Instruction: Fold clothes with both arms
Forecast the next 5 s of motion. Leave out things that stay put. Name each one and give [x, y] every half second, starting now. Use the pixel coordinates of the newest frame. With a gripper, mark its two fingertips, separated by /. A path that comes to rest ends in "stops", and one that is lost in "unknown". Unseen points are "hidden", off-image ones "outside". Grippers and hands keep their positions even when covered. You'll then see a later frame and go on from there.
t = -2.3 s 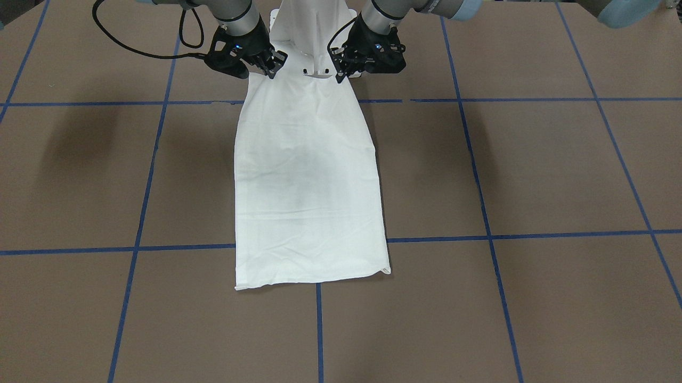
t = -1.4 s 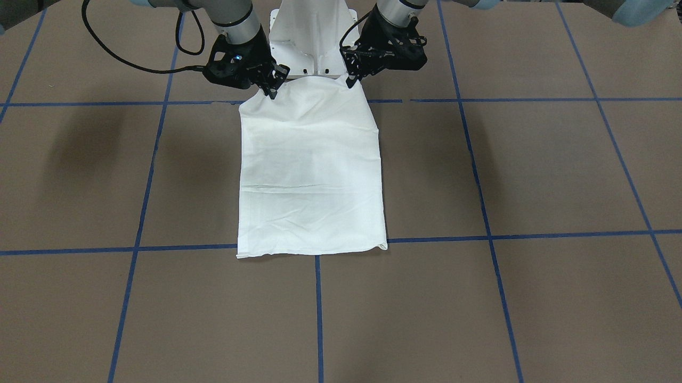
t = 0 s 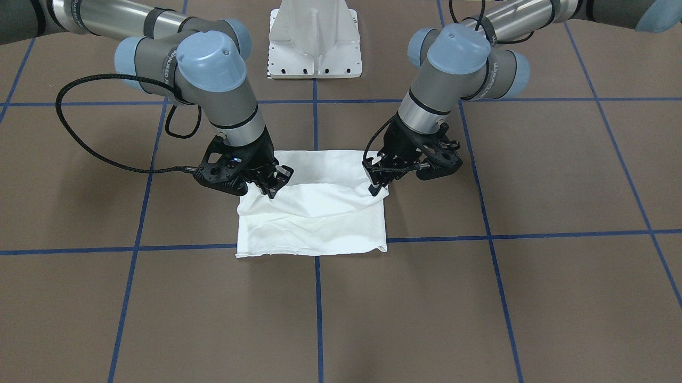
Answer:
white cloth: [312, 204] [313, 206] [313, 209] [314, 214] [315, 220] stops
robot's left gripper: [374, 193]/[372, 194] [370, 214]/[368, 214] [370, 224]/[369, 225] [395, 239]/[384, 243] [432, 240]/[401, 253] [465, 237]/[432, 245] [472, 236]/[440, 245] [471, 236]/[438, 244] [470, 235]/[438, 244] [469, 236]/[437, 244] [485, 234]/[450, 237]
robot's right gripper: [273, 196]/[271, 195] [284, 213]/[282, 212] [282, 219]/[280, 218] [286, 226]/[268, 221] [285, 227]/[245, 218] [320, 204]/[280, 206] [320, 208]/[282, 216] [304, 227]/[266, 236] [293, 244]/[254, 252] [292, 255]/[252, 263] [247, 267]/[201, 276]

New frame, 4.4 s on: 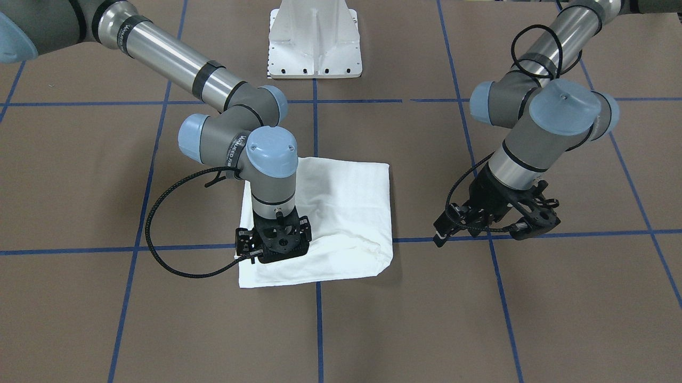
robot's left gripper: [470, 236]/[437, 244] [474, 236]/[440, 242] [560, 226]/[519, 222] outside/[667, 211] outside outside outside outside outside outside outside
robot's right gripper: [293, 253]/[254, 261] [272, 264]/[228, 273] [129, 274]/[71, 288] outside outside outside outside outside outside outside outside

